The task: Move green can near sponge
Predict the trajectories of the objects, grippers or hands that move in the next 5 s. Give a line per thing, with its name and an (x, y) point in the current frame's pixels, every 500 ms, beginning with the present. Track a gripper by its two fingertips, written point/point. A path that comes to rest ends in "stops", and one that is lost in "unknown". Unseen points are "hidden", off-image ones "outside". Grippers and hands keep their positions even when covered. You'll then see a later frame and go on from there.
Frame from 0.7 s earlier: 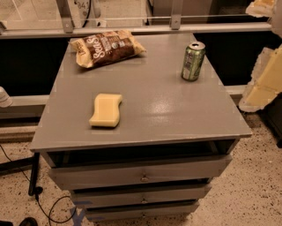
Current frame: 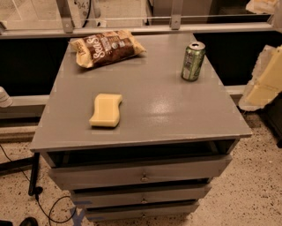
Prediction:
green can: (193, 61) (193, 61) (193, 61) (193, 61) (193, 61) (193, 61) (193, 61) (193, 61) (191, 60) (187, 58) (179, 54)
robot gripper: (243, 106)/(247, 8) (236, 100)/(252, 18) (224, 89)/(251, 26) (211, 77)/(245, 32) (200, 72)/(236, 37) (191, 69)/(227, 42) (184, 67)/(214, 45) (180, 63)/(197, 48) (179, 59)/(187, 47) (175, 56)/(183, 45) (169, 53)/(176, 41)

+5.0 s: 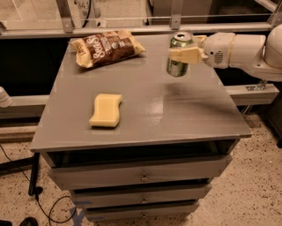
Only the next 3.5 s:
green can: (179, 54) (166, 62) (154, 70) (143, 77) (136, 83) (129, 89) (126, 88) (125, 94)
robot gripper: (169, 53)/(176, 41) (156, 61)/(163, 48) (142, 69)/(150, 56) (131, 77)/(139, 63) (125, 83)/(132, 68) (118, 89)/(125, 73) (115, 90)/(122, 73) (125, 99)/(130, 67)

